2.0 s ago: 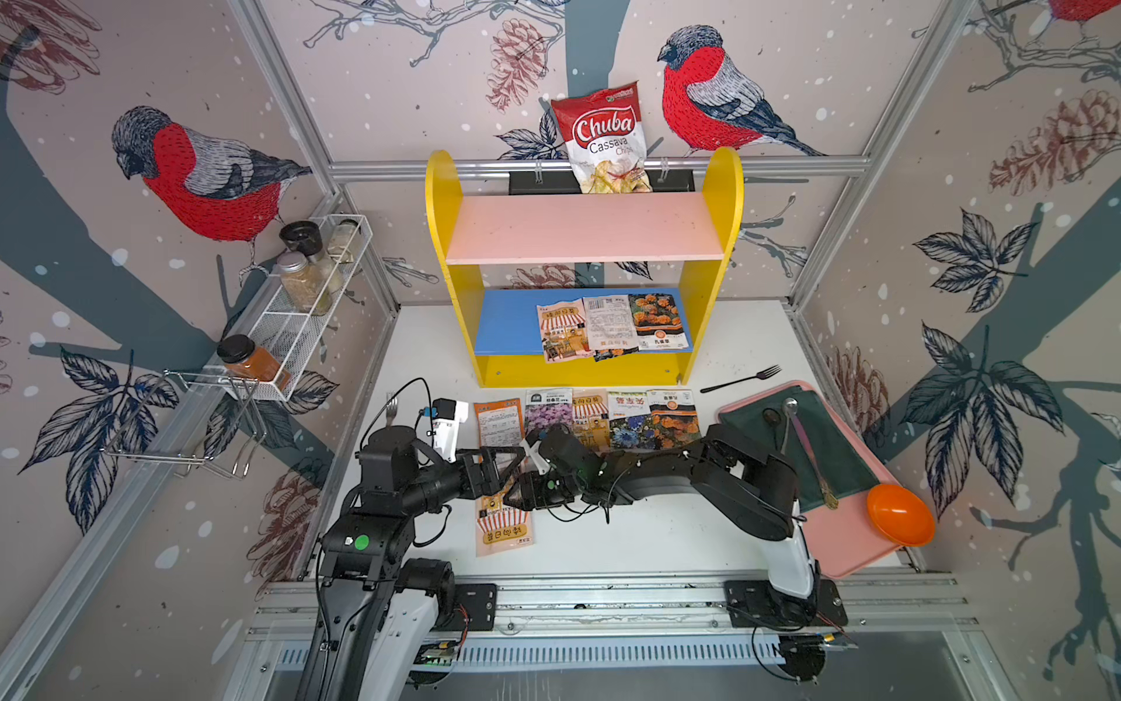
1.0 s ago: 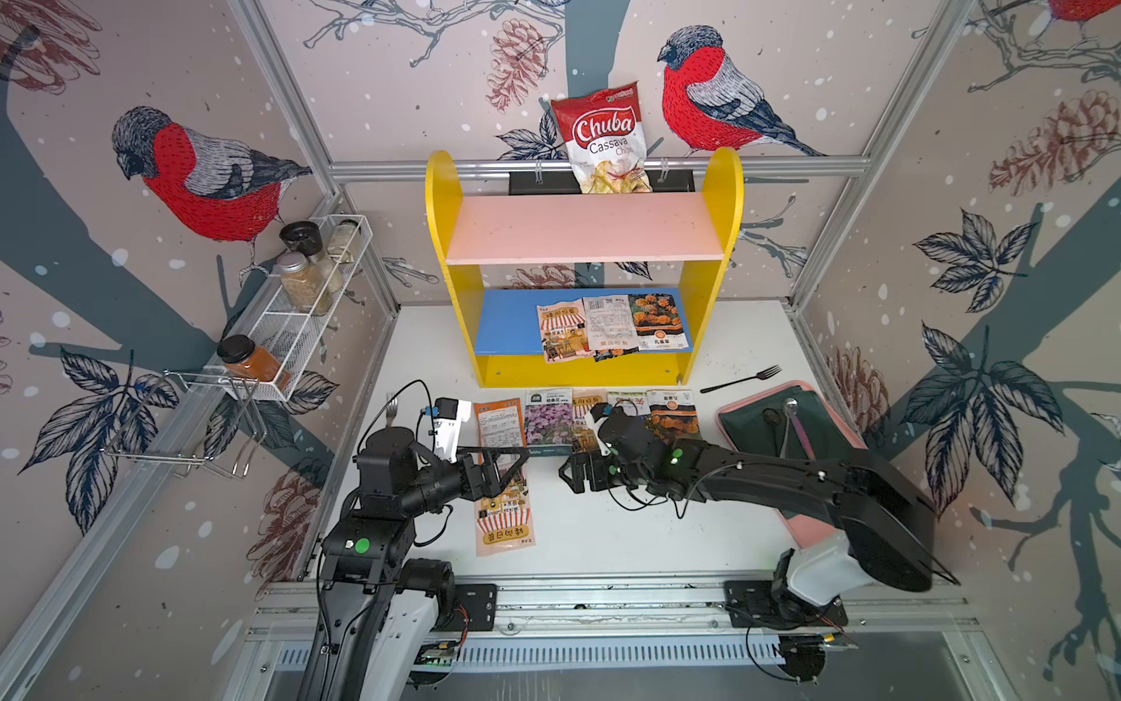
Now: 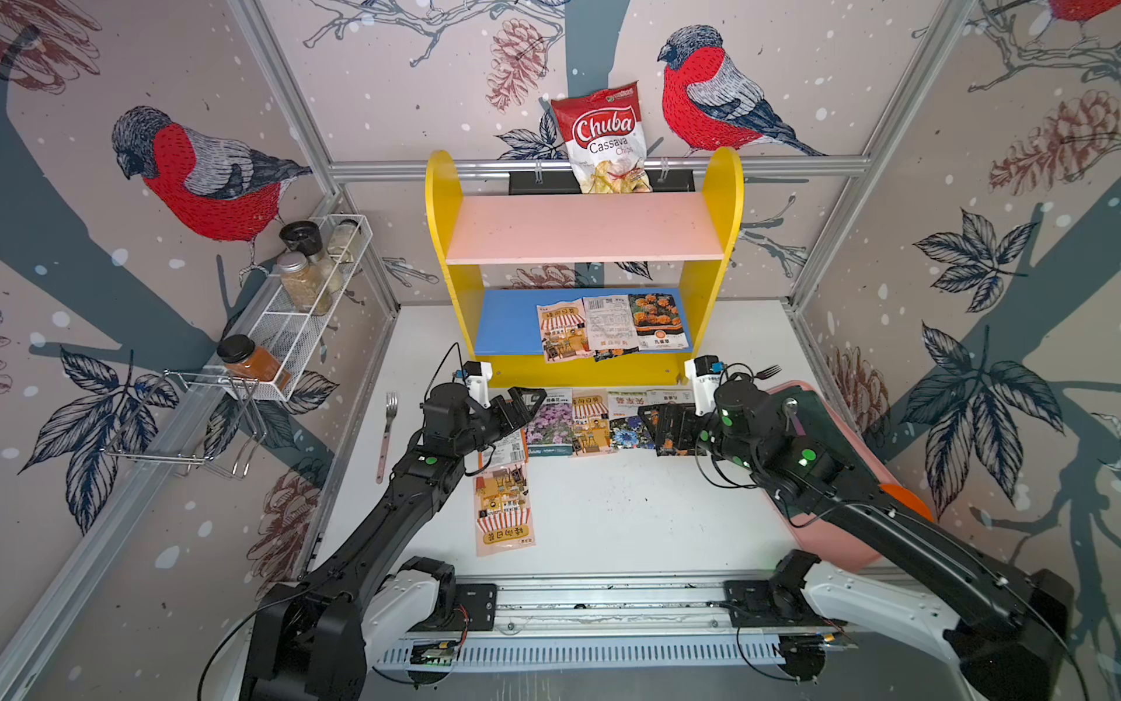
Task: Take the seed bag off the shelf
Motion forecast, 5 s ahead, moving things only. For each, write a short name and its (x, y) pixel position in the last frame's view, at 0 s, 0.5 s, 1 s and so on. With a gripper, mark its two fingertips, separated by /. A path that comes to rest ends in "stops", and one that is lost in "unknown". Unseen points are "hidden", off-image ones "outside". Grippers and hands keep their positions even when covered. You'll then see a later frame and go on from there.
seed packet with striped awning picture: (564, 331) (564, 331) (564, 331) (564, 331) (566, 328) (554, 321) (563, 348) (576, 373) (586, 395) stops
robot's left gripper: (522, 408)/(545, 393) (531, 385)/(547, 369) (543, 364)/(550, 354) (551, 358)/(555, 353) (553, 356)/(554, 355) (545, 346)/(546, 345) (549, 366)/(549, 366) (553, 408)/(554, 408) (556, 426)/(557, 426) stops
robot's right gripper: (640, 410)/(678, 408) (643, 409)/(681, 408) (645, 408)/(683, 406) (646, 409)/(684, 408) (648, 411)/(686, 410) (648, 416)/(686, 414) (642, 411)/(670, 410) (633, 405)/(644, 406) (619, 400)/(624, 400) (610, 401)/(614, 401) (612, 399)/(613, 399)

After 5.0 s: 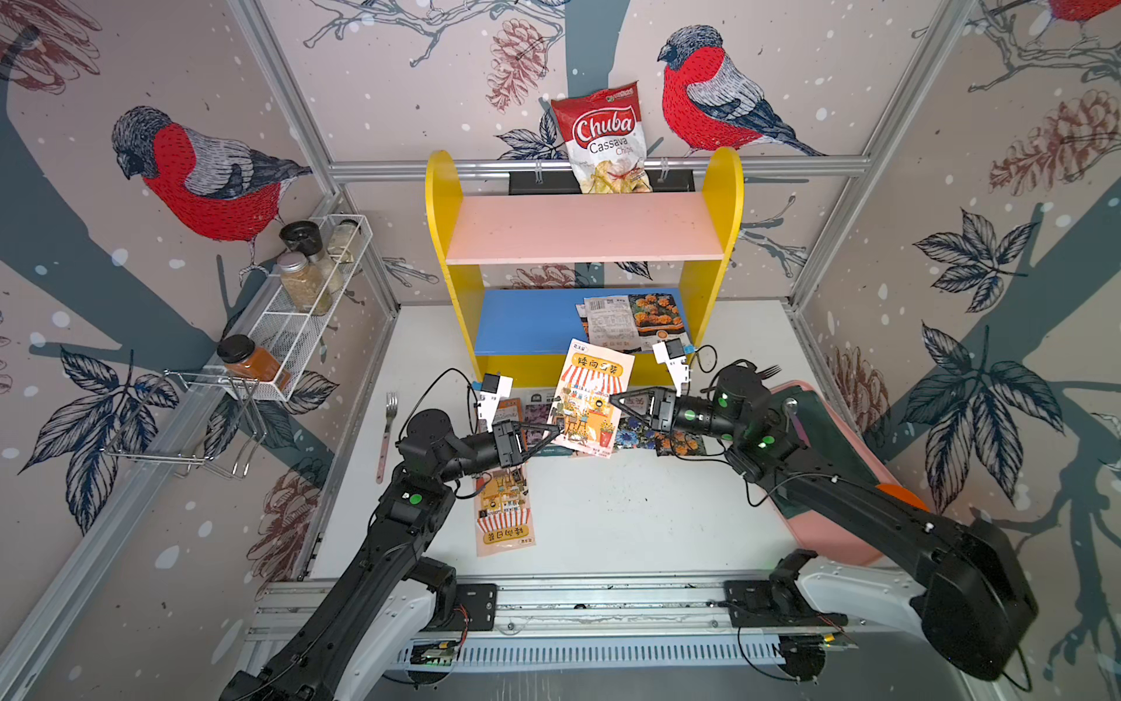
seed packet with striped awning picture: (590, 398) (597, 393) (599, 419) (571, 474) (555, 493) (550, 495) stops
robot's left gripper: (558, 431)/(558, 430) (553, 427)/(562, 425) (536, 427)/(559, 435) (517, 428)/(545, 447) (513, 431)/(543, 450) (514, 436)/(543, 455) (514, 437)/(543, 455) (514, 437)/(543, 455) (520, 433)/(548, 440) (529, 408)/(555, 402) (554, 380)/(573, 371)
robot's right gripper: (612, 399)/(613, 398) (618, 393)/(618, 393) (621, 416)/(622, 416) (592, 472)/(593, 472) (562, 486)/(564, 486) (556, 486)/(558, 486) (558, 486)/(564, 486) (567, 485)/(587, 482) (575, 459)/(611, 449) (638, 406)/(674, 404) (668, 396)/(705, 398)

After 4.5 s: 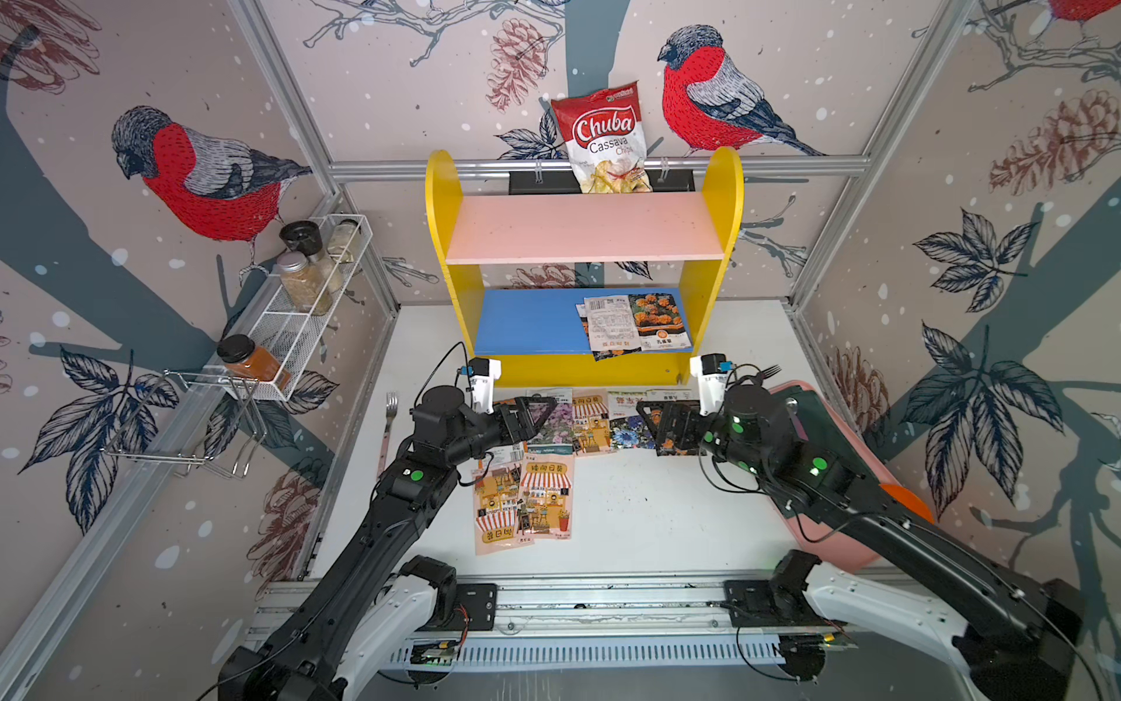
robot's left gripper: (529, 408)/(555, 402) (554, 380)/(573, 371) (580, 359)/(595, 348) (585, 360)/(599, 350) (589, 361)/(600, 352) (591, 356)/(601, 348) (594, 351)/(603, 344) (596, 349)/(604, 342) (598, 343)/(598, 342) (591, 351)/(592, 350) (587, 341)/(608, 325)
robot's right gripper: (638, 406)/(674, 404) (668, 396)/(705, 398) (678, 394)/(715, 397) (684, 394)/(720, 396) (684, 397)/(720, 399) (684, 397)/(720, 399) (685, 397)/(721, 399) (686, 397)/(722, 400) (686, 401)/(722, 403) (680, 404)/(716, 406) (671, 393)/(707, 397)

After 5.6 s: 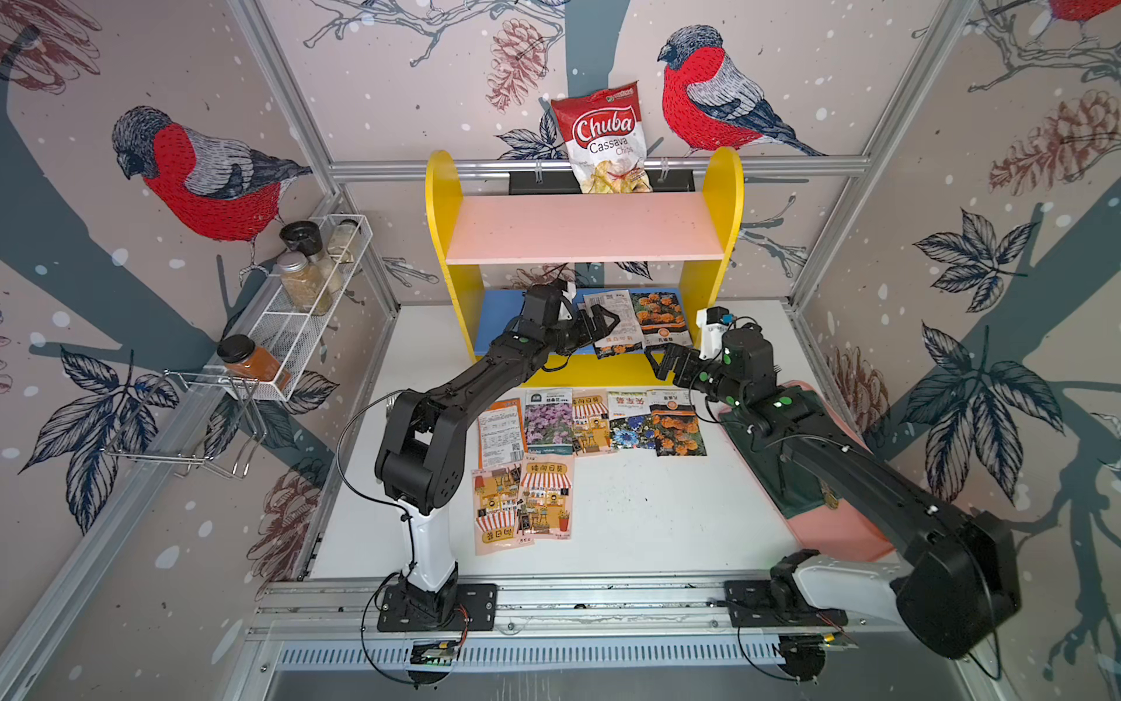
white seed packet with printed text: (613, 319) (613, 319) (611, 319) (611, 319) (611, 319) (608, 316) (609, 315) (605, 324) (609, 348) (614, 381) (602, 436)
robot's left gripper: (590, 334)/(619, 319) (593, 334)/(620, 317) (593, 332)/(620, 315) (593, 332)/(620, 316) (593, 333)/(620, 316) (593, 333)/(619, 317) (590, 326)/(616, 310) (581, 340)/(609, 325) (565, 368)/(596, 360) (542, 395)/(574, 392) (531, 413)/(566, 421)
robot's right gripper: (647, 350)/(680, 357) (633, 332)/(664, 340) (623, 322)/(654, 332) (621, 327)/(648, 336) (626, 332)/(641, 337) (632, 331)/(634, 332) (635, 330)/(637, 330) (631, 337)/(633, 338) (636, 357)/(638, 357) (645, 398)/(646, 398) (629, 461)/(631, 462)

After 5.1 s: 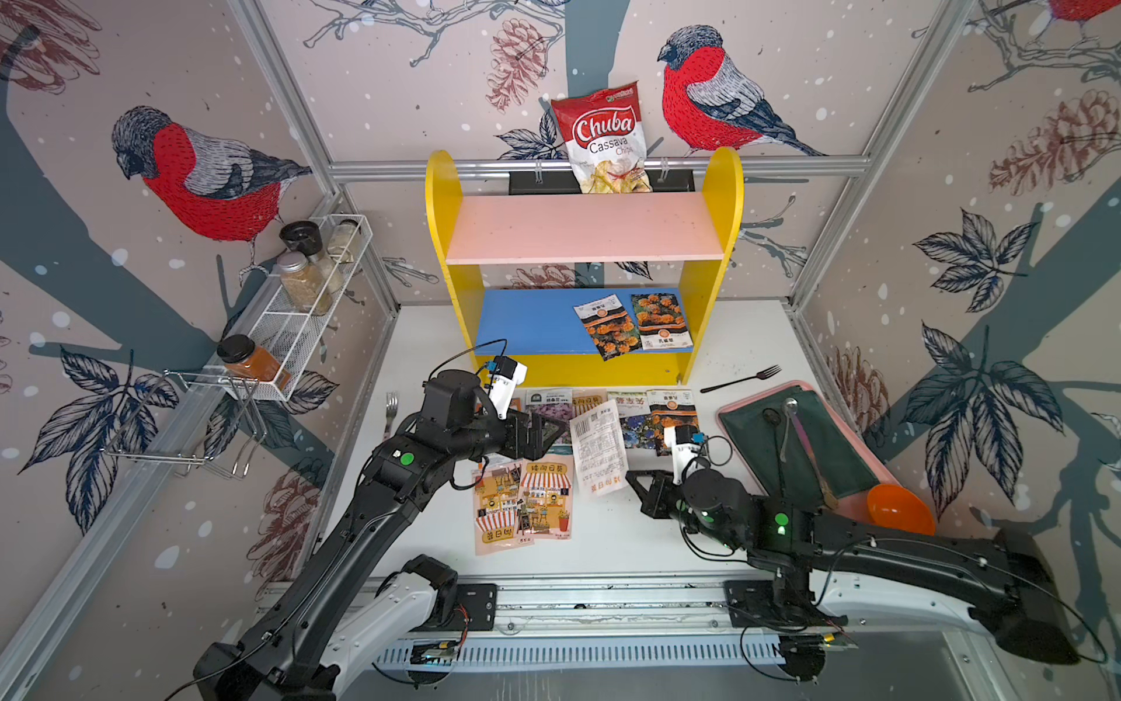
white seed packet with printed text: (599, 449) (599, 480) (596, 489) (592, 503) stops
robot's left gripper: (529, 418)/(564, 426) (526, 421)/(562, 431) (526, 422)/(562, 432) (526, 425)/(561, 436) (525, 426)/(560, 437) (527, 418)/(562, 425) (542, 396)/(574, 389) (563, 380)/(587, 361) (587, 356)/(604, 339) (601, 357)/(613, 343) (607, 355)/(615, 345)
robot's right gripper: (628, 474)/(629, 474) (622, 503)/(623, 503) (622, 513)/(624, 513) (622, 530)/(624, 530) (616, 530)/(632, 533) (615, 494)/(653, 503) (664, 425)/(701, 434) (678, 391)/(712, 400) stops

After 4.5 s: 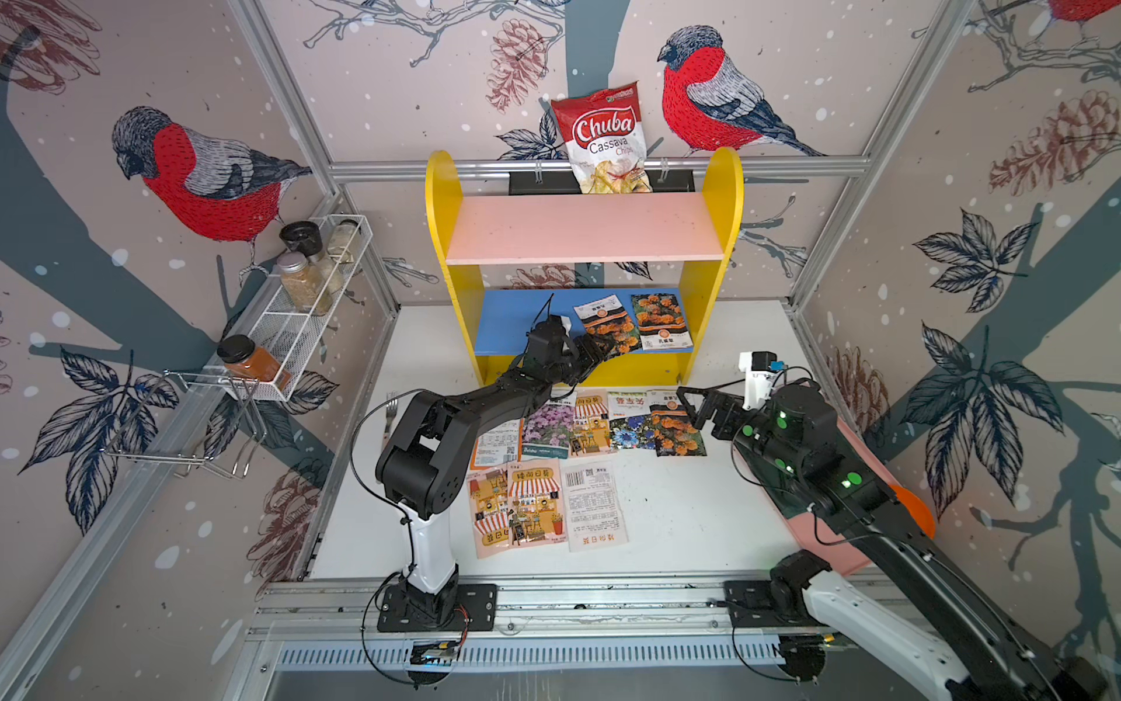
orange marigold seed packet: (608, 328) (608, 328) (608, 328) (609, 322) (606, 322) (619, 347) (632, 372) (640, 387) (642, 387) (644, 386) (647, 410)
robot's left gripper: (601, 357)/(613, 343) (607, 355)/(615, 345) (611, 351)/(614, 347) (612, 349)/(613, 348) (606, 349)/(607, 348) (604, 388)/(605, 388) (609, 414)/(609, 414) (614, 422)/(614, 422) (614, 423)/(614, 423) (613, 419)/(615, 421) (600, 407)/(616, 421)
robot's right gripper: (680, 390)/(712, 396) (680, 392)/(712, 399) (680, 393)/(712, 400) (680, 393)/(712, 400) (676, 395)/(706, 399) (675, 389)/(695, 393) (667, 386)/(671, 387) (664, 382)/(665, 382) (661, 384)/(661, 384) (662, 383)/(662, 383) (680, 381)/(680, 381)

